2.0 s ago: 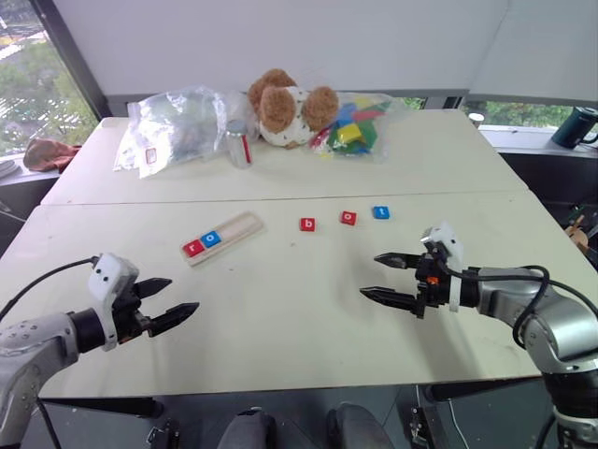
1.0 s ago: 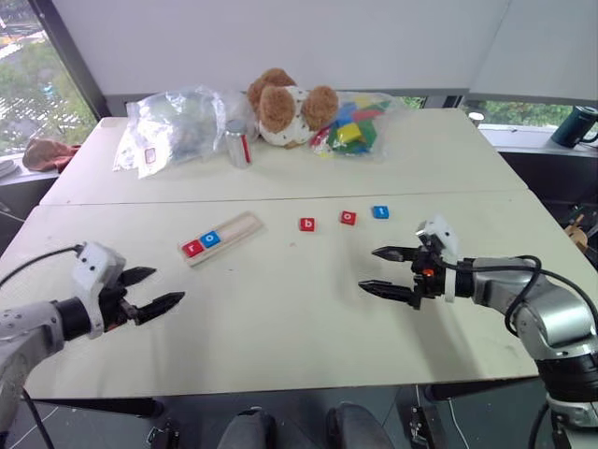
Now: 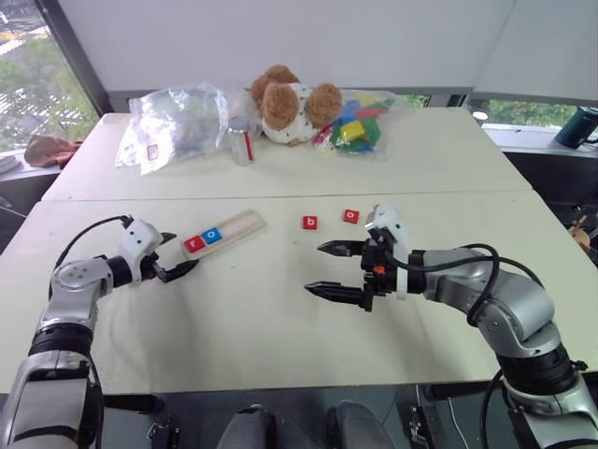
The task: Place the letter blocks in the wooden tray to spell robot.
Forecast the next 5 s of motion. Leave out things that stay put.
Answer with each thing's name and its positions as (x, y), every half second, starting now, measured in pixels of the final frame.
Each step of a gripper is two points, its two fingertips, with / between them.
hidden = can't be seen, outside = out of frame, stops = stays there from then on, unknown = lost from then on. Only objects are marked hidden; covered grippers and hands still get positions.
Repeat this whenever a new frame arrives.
wooden tray: (223, 236) (226, 235) (255, 249) (285, 271) (283, 271) (277, 272) (271, 273) (271, 273) (273, 271) (275, 272) (279, 272)
red letter r block: (194, 244) (197, 242) (224, 252) (253, 266) (251, 266) (243, 269) (238, 270) (239, 270) (241, 268) (243, 268) (246, 268)
blue letter o block: (211, 236) (214, 234) (242, 248) (272, 266) (270, 267) (263, 269) (258, 269) (258, 269) (260, 268) (262, 268) (266, 268)
red letter b block: (309, 223) (311, 223) (315, 223) (314, 223) (311, 223) (304, 223) (298, 222) (315, 228) (378, 258) (379, 279) (384, 282)
red letter o block: (350, 216) (352, 216) (357, 217) (355, 217) (352, 217) (344, 215) (337, 215) (338, 215) (340, 214) (342, 215) (346, 216)
blue letter t block: hidden (384, 211) (389, 212) (387, 212) (384, 212) (375, 209) (369, 208) (370, 207) (372, 207) (374, 209) (378, 210)
left gripper: (178, 235)/(200, 260) (191, 239)/(206, 256) (219, 246)/(228, 268) (250, 256)/(252, 285) (241, 253)/(242, 289) (198, 244)/(204, 280) (177, 229)/(193, 263) (195, 230)/(210, 265) (239, 228)/(245, 266) (239, 233)/(243, 271) (233, 248)/(236, 289)
right gripper: (317, 248)/(304, 286) (326, 240)/(309, 277) (347, 242)/(330, 277) (384, 254)/(368, 288) (360, 234)/(336, 256) (315, 218)/(289, 228) (306, 217)/(283, 224) (321, 224)/(304, 229) (386, 254)/(366, 259) (389, 269)/(363, 275) (392, 266)/(379, 292)

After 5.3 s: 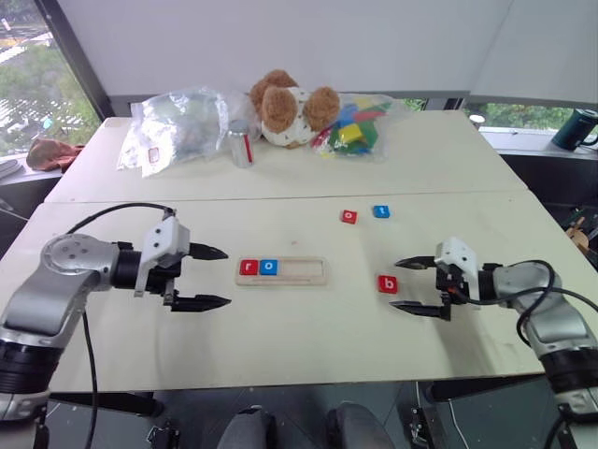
red letter b block: (388, 284) (386, 282) (340, 261) (304, 257) (292, 262) (290, 261) (289, 261) (289, 262) (290, 267) stops
left gripper: (229, 256)/(232, 300) (221, 255)/(226, 298) (211, 254)/(217, 296) (204, 254)/(212, 294) (203, 254)/(213, 293) (203, 251)/(214, 289) (204, 246)/(217, 284) (206, 244)/(219, 282) (207, 242)/(220, 278) (210, 220)/(227, 256) (211, 208)/(231, 243)
right gripper: (394, 264)/(389, 303) (387, 271)/(383, 295) (340, 252)/(339, 271) (304, 247)/(304, 266) (292, 251)/(292, 270) (285, 247)/(287, 277) (290, 250)/(290, 285) (292, 253)/(291, 288) (290, 252)/(289, 288) (347, 211)/(328, 233) (367, 198)/(340, 208)

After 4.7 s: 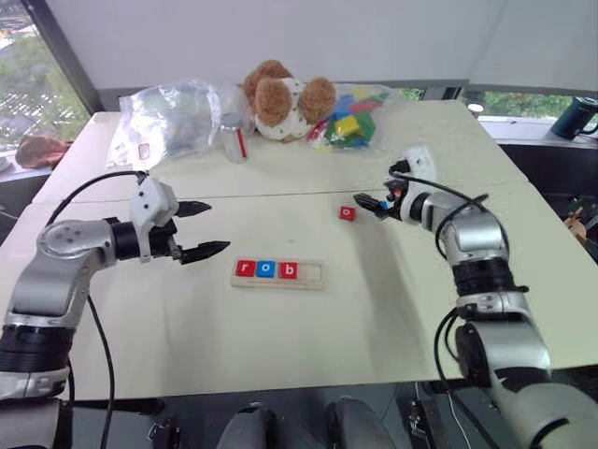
red letter o block: (347, 213) (344, 213) (334, 211) (340, 230) (352, 252) (364, 275) (360, 268) (352, 260) (328, 251) (317, 263) (310, 268)
blue letter t block: (380, 207) hidden (365, 206) (369, 207) (374, 208) (378, 209) (380, 208) (379, 208) hidden (380, 208) (380, 208)
left gripper: (212, 207)/(231, 242) (210, 210)/(231, 244) (210, 210)/(231, 243) (221, 218)/(237, 253) (234, 228)/(244, 265) (247, 238)/(251, 278) (239, 246)/(242, 289) (230, 251)/(233, 295) (223, 254)/(226, 298) (225, 258)/(229, 301) (226, 256)/(232, 299)
right gripper: (384, 183)/(354, 196) (356, 209)/(331, 215) (340, 207)/(324, 212) (352, 209)/(329, 220) (371, 211)/(342, 225) (390, 212)/(354, 230) (376, 225)/(358, 250) (360, 236)/(351, 258) (330, 241)/(327, 262) (318, 252)/(316, 273) (310, 257)/(309, 277)

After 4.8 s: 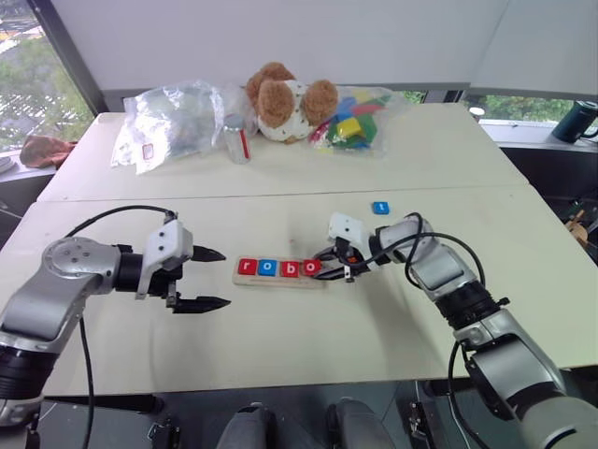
wooden tray: (279, 272) (279, 273) (278, 274) (281, 279) (282, 279) (282, 279) (282, 279) (281, 282) stops
red letter b block: (290, 269) (287, 270) (284, 271) (286, 276) (286, 276) (286, 276) (286, 276) (284, 280) stops
red letter o block: (312, 268) (306, 268) (301, 269) (302, 277) (303, 277) (303, 277) (304, 275) (302, 282) (301, 284) stops
left gripper: (226, 258)/(232, 302) (226, 253)/(233, 295) (225, 247)/(235, 287) (226, 243)/(236, 281) (230, 241)/(239, 280) (230, 240)/(239, 280) (230, 240)/(239, 280) (230, 240)/(239, 278) (230, 239)/(240, 277) (235, 237)/(244, 275) (236, 227)/(244, 266)
right gripper: (312, 257)/(312, 277) (306, 256)/(305, 278) (300, 255)/(298, 280) (304, 243)/(298, 279) (305, 252)/(298, 288) (299, 267)/(292, 304) (301, 266)/(291, 301) (302, 270)/(291, 306) (301, 273)/(289, 310) (334, 240)/(315, 269) (384, 194)/(358, 205)

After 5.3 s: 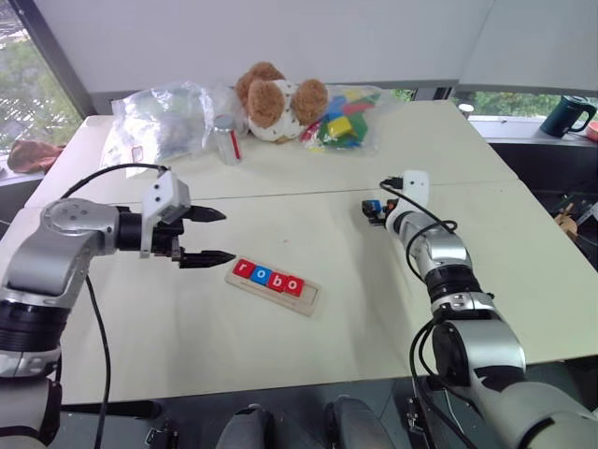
blue letter t block: (372, 206) (372, 206) (384, 254) (379, 274) (374, 279) (374, 280) (359, 281) (334, 284) (324, 290) (317, 292) (316, 291)
left gripper: (226, 217)/(236, 256) (220, 214)/(230, 253) (259, 220)/(261, 263) (267, 218)/(269, 260) (255, 231)/(253, 274) (244, 242)/(240, 286) (240, 244)/(236, 288) (238, 247)/(235, 290) (241, 248)/(239, 291) (243, 246)/(243, 288) (245, 243)/(245, 285)
right gripper: (385, 200)/(363, 204) (379, 201)/(364, 208) (392, 251)/(373, 260) (389, 268)/(362, 271) (397, 265)/(372, 282) (391, 266)/(372, 295) (364, 271)/(352, 297) (337, 274)/(332, 295) (326, 280)/(321, 301) (320, 277)/(314, 300) (320, 258)/(307, 290)

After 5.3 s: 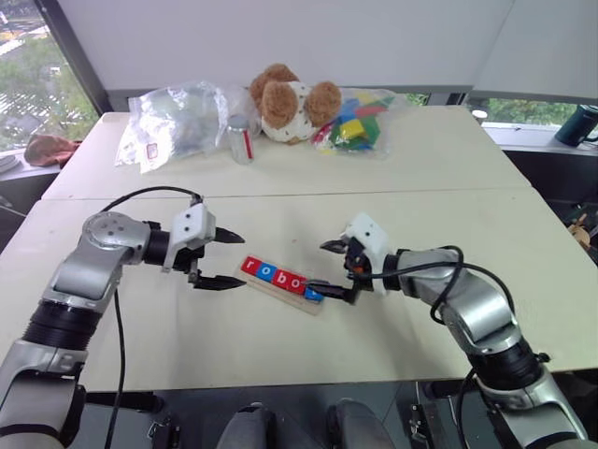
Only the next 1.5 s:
right gripper: (320, 246)/(304, 284) (324, 278)/(307, 315) (321, 288)/(301, 324) (319, 273)/(299, 306)

